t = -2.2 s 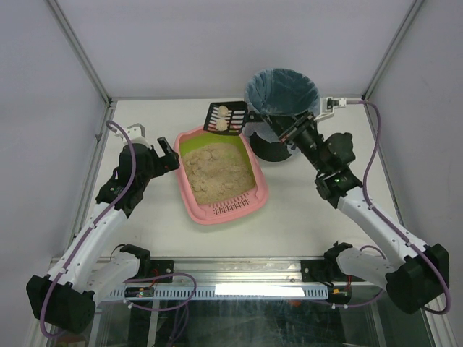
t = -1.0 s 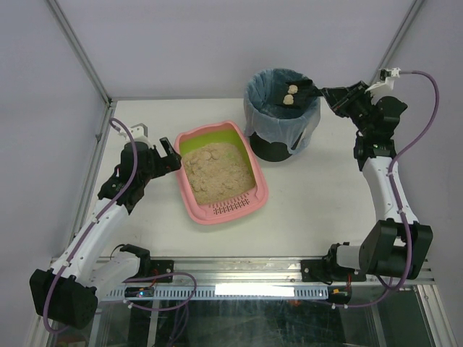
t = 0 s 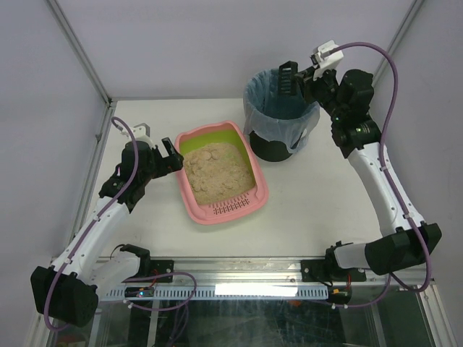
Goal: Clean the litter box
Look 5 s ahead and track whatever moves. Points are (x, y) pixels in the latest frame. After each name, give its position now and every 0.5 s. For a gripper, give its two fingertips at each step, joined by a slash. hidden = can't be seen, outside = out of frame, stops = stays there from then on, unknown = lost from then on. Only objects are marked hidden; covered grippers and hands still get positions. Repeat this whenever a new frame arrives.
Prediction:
black slotted litter scoop: (295, 79) (286, 63) (239, 101) (225, 140) (224, 143) (224, 146) (219, 152) (218, 151) (218, 151) (220, 151) (224, 152)
robot's left gripper: (158, 164)/(181, 157) (162, 164)/(183, 157) (169, 166)/(184, 161) (168, 162)/(186, 156) (173, 120)/(194, 126) (212, 130)/(226, 150) (225, 135)/(229, 141) (226, 136)/(229, 141) (227, 136)/(230, 141) (227, 136)/(230, 141) (219, 129)/(232, 147)
robot's right gripper: (298, 74)/(300, 73) (290, 60)/(292, 59) (239, 98)/(240, 96) (223, 131)/(225, 129) (225, 132)/(227, 131) (225, 134)/(226, 133) (220, 136)/(222, 135) (221, 130)/(233, 124) (219, 132)/(229, 127) (220, 131)/(224, 129) (223, 133)/(225, 132)

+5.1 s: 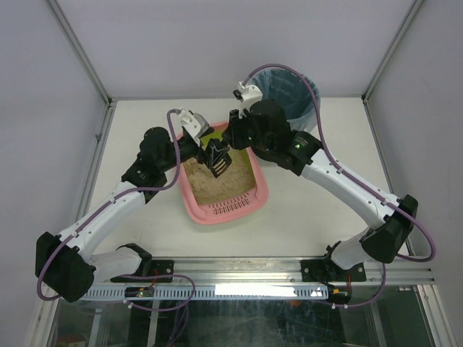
robot's left gripper: (214, 129)/(229, 147) (173, 144)/(195, 143) (171, 165)/(184, 162) (176, 162)/(182, 161) (173, 161)/(182, 160) (171, 157)/(182, 156) (169, 156)/(177, 155) (170, 159)/(177, 158) (170, 159)/(176, 158) (172, 163)/(176, 163) (172, 164)/(176, 163)
robot's right gripper: (224, 133)/(227, 132) (231, 132)/(233, 131) (231, 134)/(234, 133) (229, 133)/(231, 132) (218, 125)/(220, 123) (218, 130)/(220, 129) (211, 132)/(213, 130) (217, 130)/(219, 130) (226, 137)/(228, 137) (226, 144)/(228, 145) (233, 153)/(235, 154)

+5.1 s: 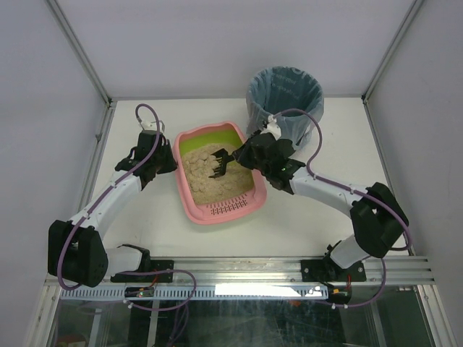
black slotted litter scoop: (227, 160) (232, 163) (236, 162) (239, 160) (240, 156) (239, 156) (234, 159) (235, 155) (236, 143) (255, 101) (297, 88)
beige litter clump: (213, 164) (217, 165) (221, 160) (224, 156) (226, 153) (227, 155) (221, 161) (221, 154) (219, 148) (237, 105) (278, 94)
robot's left gripper: (172, 164)/(176, 163) (172, 164)/(176, 163) (168, 157)/(177, 155) (164, 153)/(177, 151) (162, 153)/(176, 149) stops
robot's right gripper: (234, 153)/(236, 154) (242, 157)/(243, 158) (257, 161)/(258, 162) (259, 159)/(259, 160) (262, 156)/(262, 157) (261, 154)/(261, 155) (260, 155)/(261, 156) (259, 153)/(259, 154) (260, 141)/(260, 142) (279, 100)/(279, 102) (328, 81)/(329, 82)

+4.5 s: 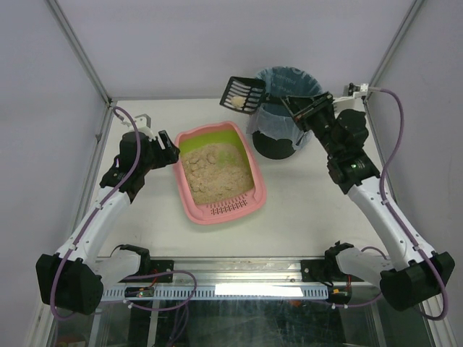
black slotted litter scoop: (257, 98) (299, 87) (306, 89) (305, 84) (269, 93) (231, 126) (230, 149) (233, 160) (231, 164) (236, 167) (238, 167)
beige litter clump: (238, 101) (281, 93) (286, 98) hidden hidden hidden hidden hidden hidden hidden hidden
robot's left gripper: (161, 154)/(178, 149) (160, 153)/(176, 149) (158, 153)/(175, 148) (160, 153)/(176, 149) (169, 157)/(182, 154) (172, 158)/(184, 156) stops
robot's right gripper: (284, 96)/(284, 98) (329, 81)/(331, 83) (317, 88)/(320, 88) (312, 86)/(315, 86) (297, 74)/(299, 73) (230, 125)/(233, 124) (222, 140)/(224, 139) (222, 146)/(224, 144) (223, 152)/(225, 151) (227, 156)/(229, 155) (239, 153)/(241, 153)

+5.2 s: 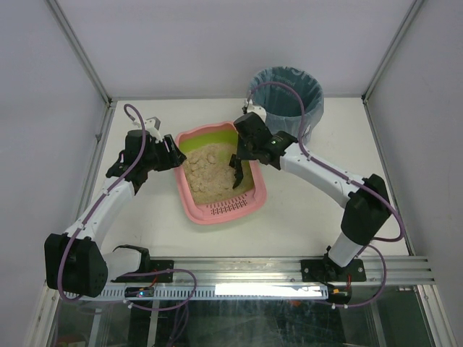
black slotted litter scoop: (238, 166) (232, 168) (228, 171) (227, 173) (232, 171) (236, 164) (237, 163) (238, 158) stops
cluster of beige litter clumps: hidden (216, 173) (214, 174) (213, 174) (216, 172) (221, 164) (221, 162) stops
robot's right gripper: (239, 152)/(241, 152) (240, 157)/(242, 157) (237, 162)/(239, 163) (240, 167)/(241, 168) (247, 167)/(248, 168) (255, 161)/(256, 162) (257, 158)/(258, 159) (259, 155)/(259, 156) stops

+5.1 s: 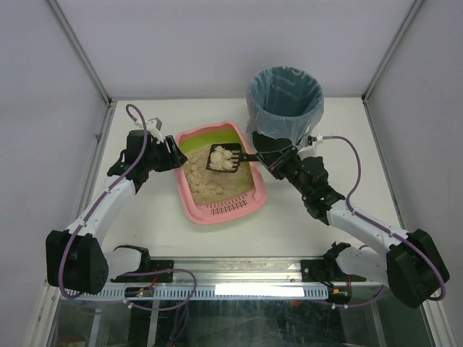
black slotted litter scoop: (236, 158) (237, 158) (234, 159) (234, 159) (238, 157) (239, 156) (237, 157) (238, 154) (238, 139) (260, 96) (292, 74)
cluster of beige litter clumps: (221, 158) (221, 157) (219, 158) (220, 160) (224, 158) (224, 157) (219, 160) (220, 157) (219, 143) (240, 98) (271, 75)
robot's right gripper: (257, 154)/(258, 155) (258, 153)/(259, 154) (256, 154)/(257, 155) (257, 153)/(258, 154) (259, 153)/(260, 155) (257, 155)/(258, 156) (259, 153)/(260, 154) (260, 151)/(261, 153) (257, 142)/(258, 143) (290, 85)/(290, 87) (325, 78)/(325, 80)

